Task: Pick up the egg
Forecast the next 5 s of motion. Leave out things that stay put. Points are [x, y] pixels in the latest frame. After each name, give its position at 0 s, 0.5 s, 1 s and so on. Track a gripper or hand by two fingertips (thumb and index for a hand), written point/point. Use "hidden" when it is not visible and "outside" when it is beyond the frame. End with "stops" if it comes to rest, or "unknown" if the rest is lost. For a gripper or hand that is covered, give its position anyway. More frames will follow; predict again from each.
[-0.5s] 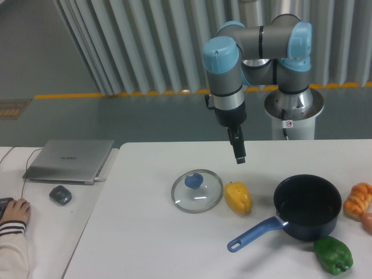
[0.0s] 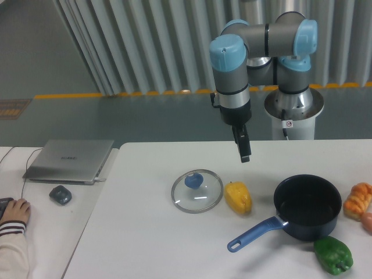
dark blue saucepan: [301, 210] [301, 210] [301, 210] [301, 210] [301, 210] [301, 210] [301, 210] [301, 210] [299, 209] [288, 199] [276, 184]
robot gripper: [245, 162]/[244, 156] [248, 162]/[248, 156] [251, 163]/[253, 155] [274, 169]/[276, 161] [311, 183]/[311, 174] [338, 200]/[337, 190] [360, 218]/[357, 208] [367, 237]/[365, 226] [370, 241]/[368, 229] [369, 237]/[367, 226] [368, 237]/[367, 226]
human hand on the right: outside outside outside outside outside outside outside [225, 246]/[227, 251] [231, 238]/[237, 246] [227, 225]/[233, 234] [218, 213]/[225, 221]

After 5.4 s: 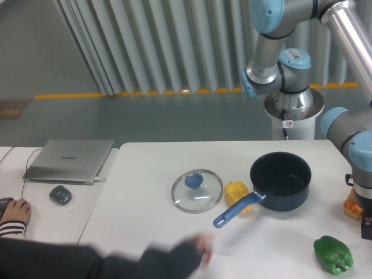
brown egg: hidden hidden hidden [365, 221] [365, 221] [360, 217] [342, 205] [317, 188] [296, 174] [288, 170] [281, 167]
robot gripper: [367, 239]/[366, 228] [366, 238]/[365, 227] [367, 236]/[365, 227] [367, 234]/[366, 226] [368, 233]/[367, 225] [365, 229]/[363, 220] [351, 216]/[349, 207] [328, 198]/[326, 190] [308, 183]/[306, 175] [300, 179]/[298, 172] [293, 176]/[291, 169]

